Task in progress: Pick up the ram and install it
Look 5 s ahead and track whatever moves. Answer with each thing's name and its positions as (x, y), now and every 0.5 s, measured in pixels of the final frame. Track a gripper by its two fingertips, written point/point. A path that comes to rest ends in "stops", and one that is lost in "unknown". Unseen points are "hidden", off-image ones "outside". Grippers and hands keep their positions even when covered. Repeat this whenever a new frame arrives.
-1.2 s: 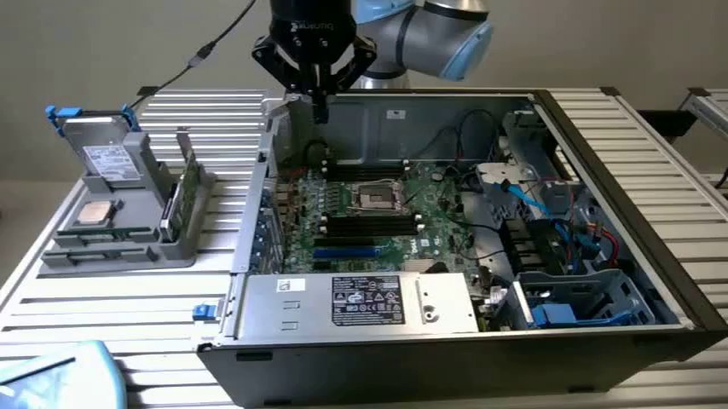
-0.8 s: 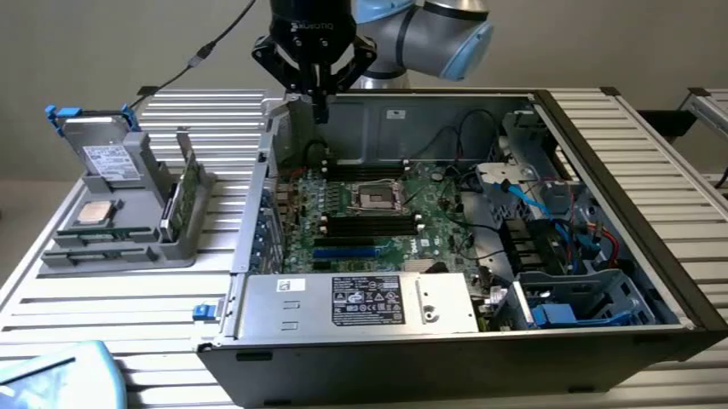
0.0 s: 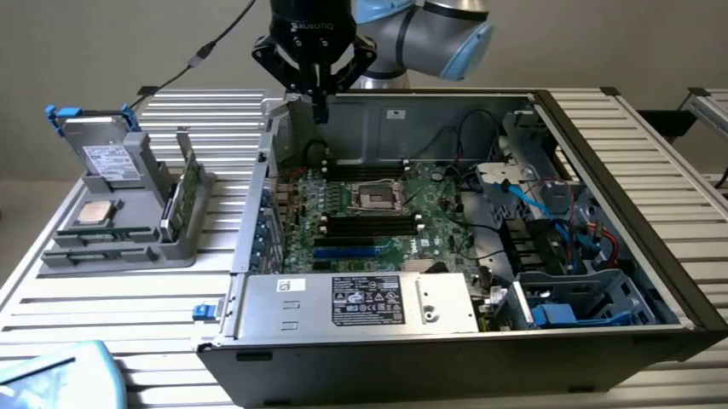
gripper: (320, 116)/(320, 116) (314, 115)/(314, 115) (295, 115)/(295, 115) (275, 116)/(275, 116) (255, 119)/(255, 119) (237, 123)/(237, 123) (219, 127)/(219, 127) (201, 131)/(201, 131) (184, 135)/(184, 135) (167, 139)/(167, 139) (150, 143)/(150, 143)

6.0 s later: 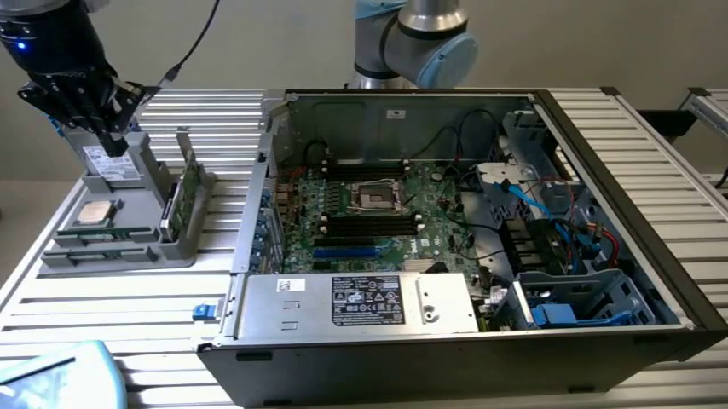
gripper: (117, 149)/(117, 149) (100, 151)/(99, 151) (86, 153)/(86, 153) (80, 154)/(80, 154) (75, 156)/(75, 156) (68, 157)/(68, 157) (61, 158)/(61, 158) stops

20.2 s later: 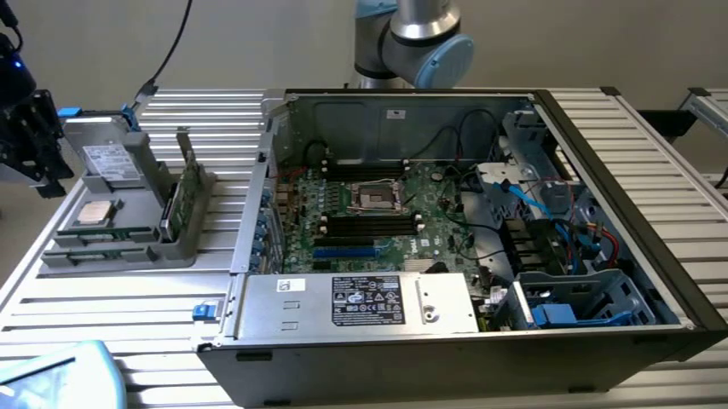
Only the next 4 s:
gripper: (62, 175)/(55, 191) (64, 182)/(57, 198) (68, 188)/(61, 204) (71, 193)/(64, 209) (74, 200)/(68, 216) (82, 206)/(75, 223) (86, 212)/(80, 228) (88, 217)/(83, 233) (92, 221)/(86, 238)

